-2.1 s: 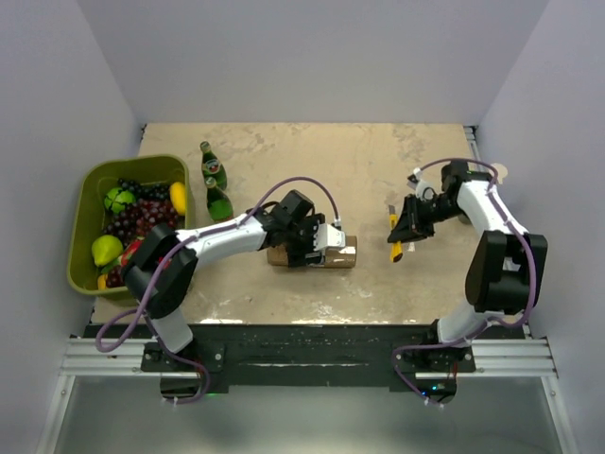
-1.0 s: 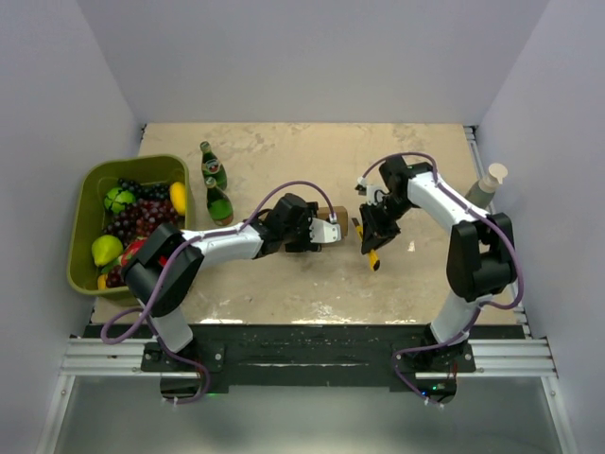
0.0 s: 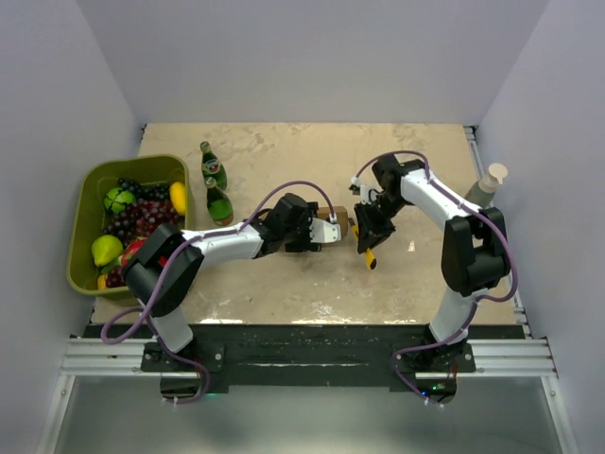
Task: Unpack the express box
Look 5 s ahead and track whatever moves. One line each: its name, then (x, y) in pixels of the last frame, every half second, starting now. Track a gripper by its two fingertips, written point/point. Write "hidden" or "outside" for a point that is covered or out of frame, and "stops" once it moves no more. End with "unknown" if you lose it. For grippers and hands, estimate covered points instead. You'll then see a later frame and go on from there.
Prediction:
yellow utility knife: (362, 244) (360, 247) (359, 251) (357, 253) (352, 253) (371, 232) (370, 238) (359, 245) (354, 240) stops
robot's right gripper: (361, 252)/(363, 251) (360, 253)/(362, 253) (358, 260)/(360, 260) (357, 264)/(359, 263) (352, 262)/(355, 261) (356, 253)/(359, 252) (372, 245)/(374, 245) (355, 252)/(357, 251) (354, 249)/(356, 249) stops

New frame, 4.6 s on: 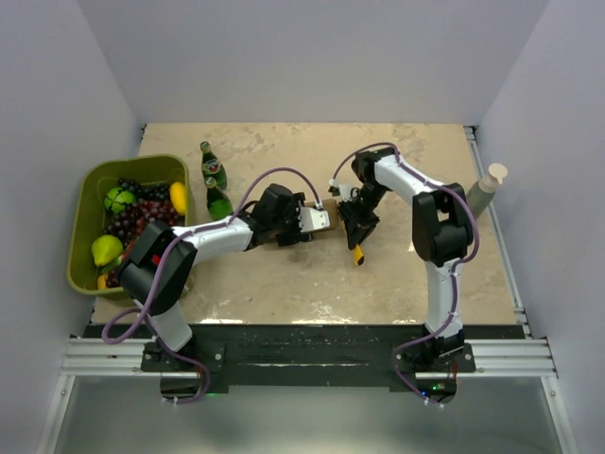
brown cardboard express box: (297, 220) (297, 221) (298, 223) (305, 233) (310, 244) (311, 244) (313, 242) (315, 241) (317, 240) stops
yellow utility knife: (353, 239) (353, 240) (354, 242) (377, 222) stops
robot's left gripper: (292, 207)/(297, 233) (292, 208)/(297, 233) (290, 210)/(296, 235) (305, 222)/(310, 247) (309, 219)/(313, 248) (288, 260)/(288, 261) (289, 241)/(289, 244) (282, 205)/(292, 222) (285, 227)/(296, 238) (283, 248)/(294, 253) (287, 246)/(297, 251)
robot's right gripper: (352, 248)/(353, 248) (351, 252)/(353, 252) (349, 254)/(351, 253) (381, 229)/(384, 229) (367, 203)/(384, 196) (331, 210)/(341, 205) (347, 240)/(356, 236) (342, 253)/(352, 250) (327, 215)/(350, 207) (311, 234)/(338, 225) (311, 239)/(338, 230)

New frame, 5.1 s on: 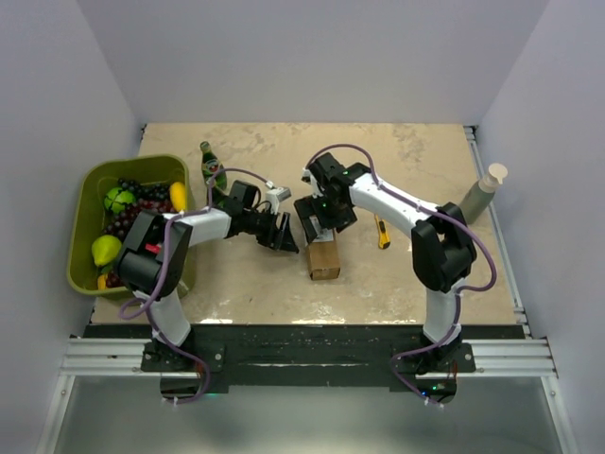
brown cardboard express box: (320, 238) (320, 238) (320, 238) (320, 236) (320, 233) (315, 228) (311, 223) (313, 221) (315, 219) (312, 219) (308, 221)
robot's left gripper: (287, 245)/(298, 250) (288, 245)/(299, 249) (282, 236)/(298, 252) (294, 250)/(309, 274) (296, 246)/(309, 268) (297, 258)/(298, 259) (283, 245)/(283, 245) (282, 236)/(283, 236) (284, 235)/(284, 235) (286, 236)/(286, 236) (278, 243)/(278, 243)
robot's right gripper: (310, 241)/(337, 231) (312, 241)/(336, 231) (321, 228)/(345, 211) (318, 229)/(334, 225) (318, 227)/(333, 231) (318, 226)/(332, 231) (316, 226)/(329, 231) (318, 213)/(338, 207) (317, 227)/(328, 218) (320, 228)/(327, 223) (314, 230)/(320, 226)

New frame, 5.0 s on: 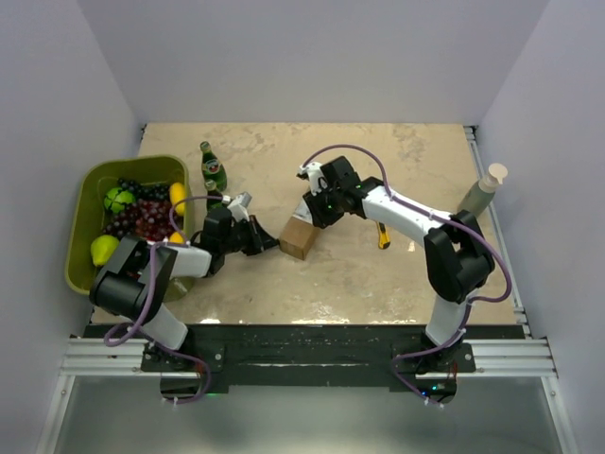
brown cardboard express box: (308, 220) (300, 225) (297, 226) (294, 226) stops
robot's left gripper: (279, 242)/(279, 242) (275, 247)/(292, 256) (295, 254)/(299, 259) (285, 259)/(285, 259) (286, 258)/(298, 266) (266, 206)/(291, 215) (258, 218)/(276, 218) (262, 224)/(277, 224) (261, 222)/(280, 223) (256, 225)/(273, 225) (258, 227)/(276, 228)
robot's right gripper: (315, 230)/(321, 225) (315, 230)/(320, 226) (312, 230)/(319, 225) (306, 231)/(312, 226) (304, 228)/(312, 223) (298, 235)/(317, 222) stops

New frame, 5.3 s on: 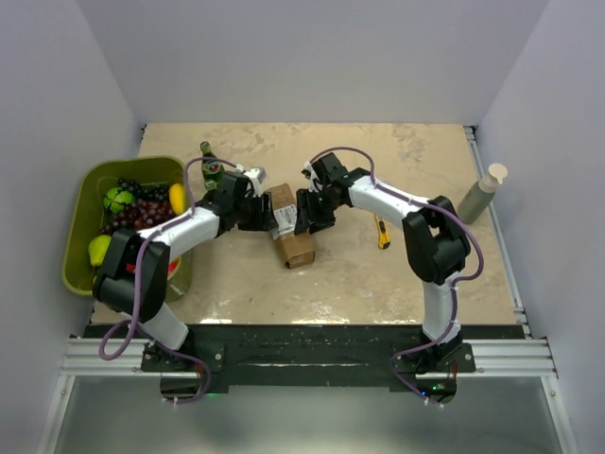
brown cardboard express box: (290, 226) (298, 222) (308, 218) (310, 217) (304, 219) (304, 219) (335, 210) (345, 207) (343, 208) stops
robot's left gripper: (260, 228)/(275, 229) (258, 227)/(274, 228) (246, 250)/(267, 255) (267, 229)/(288, 235) (255, 209)/(278, 213) (253, 209)/(276, 212) (262, 205)/(284, 212) (270, 208)/(290, 218) (275, 203)/(296, 214) (290, 191)/(309, 210) (302, 177)/(314, 206)
robot's right gripper: (300, 233)/(312, 232) (301, 233)/(314, 234) (317, 225)/(332, 227) (319, 204)/(346, 199) (297, 228)/(325, 217) (301, 225)/(309, 221) (360, 204)/(369, 215) (365, 180)/(381, 185) (360, 220)/(367, 221) (362, 211)/(372, 213) (374, 178)/(385, 180)

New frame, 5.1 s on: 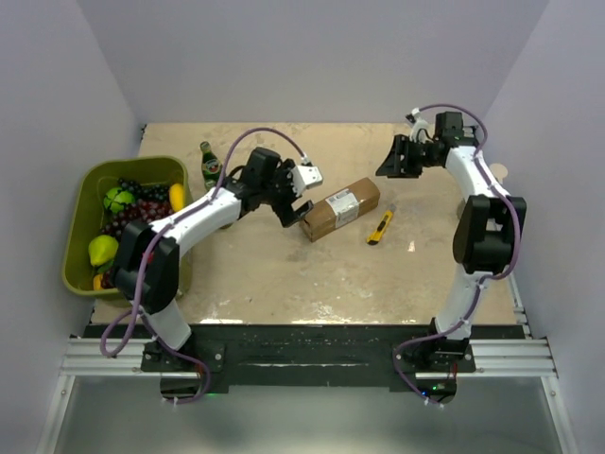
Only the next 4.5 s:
brown cardboard express box: (339, 209) (339, 209) (339, 209) (338, 211) (332, 216) (329, 218) stops
robot's left gripper: (292, 189)/(304, 217) (282, 197)/(297, 222) (292, 200)/(305, 226) (302, 206)/(314, 233) (276, 174)/(290, 201) (310, 179)/(310, 211) (292, 160)/(311, 183) (298, 166)/(316, 184) (308, 179)/(322, 194) (308, 179)/(322, 194)
robot's right gripper: (376, 174)/(386, 176) (366, 183)/(375, 185) (366, 183)/(374, 186) (364, 188)/(370, 190) (365, 227)/(365, 227) (356, 232)/(360, 238) (377, 221)/(386, 213) (372, 225)/(374, 210) (365, 239)/(362, 225) (355, 240)/(351, 226)

